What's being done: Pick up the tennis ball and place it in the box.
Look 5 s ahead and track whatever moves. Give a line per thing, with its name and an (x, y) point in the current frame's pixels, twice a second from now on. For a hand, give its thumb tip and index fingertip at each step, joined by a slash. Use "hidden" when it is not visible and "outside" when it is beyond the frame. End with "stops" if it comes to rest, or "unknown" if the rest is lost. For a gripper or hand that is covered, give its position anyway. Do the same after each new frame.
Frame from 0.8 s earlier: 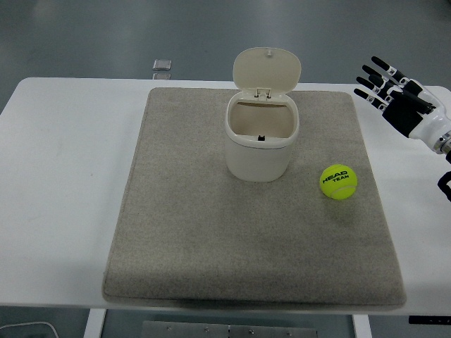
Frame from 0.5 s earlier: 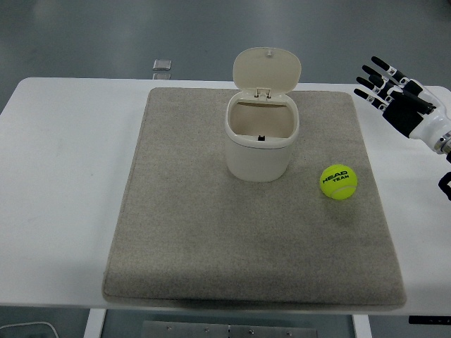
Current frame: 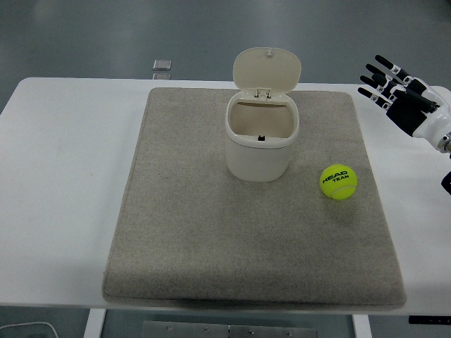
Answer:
yellow tennis ball: (338, 182) (338, 182) (338, 182) (338, 182) (338, 182) (338, 182) (338, 182) (338, 182) (339, 183) (340, 184) (338, 159)
black and white robot hand: (382, 91)/(376, 57) (380, 93)/(372, 59) (373, 86)/(373, 57) (367, 92)/(372, 60) (358, 115)/(358, 75) (359, 149)/(346, 103) (353, 185)/(330, 140) (347, 198)/(323, 154) (343, 204)/(320, 163) (341, 203)/(320, 172) (337, 179)/(318, 146)

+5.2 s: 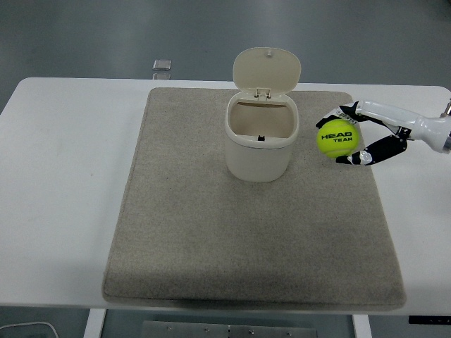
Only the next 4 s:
yellow tennis ball: (338, 139) (311, 111) (277, 106) (274, 106) (268, 124) (268, 134) stops
black and white robot hand: (336, 160)/(317, 125) (310, 134)/(288, 97) (277, 128)/(255, 92) (273, 129)/(252, 92) (275, 135)/(250, 88) (291, 135)/(266, 85) (331, 123)/(316, 78) (342, 94)/(344, 64) (347, 88)/(347, 68)

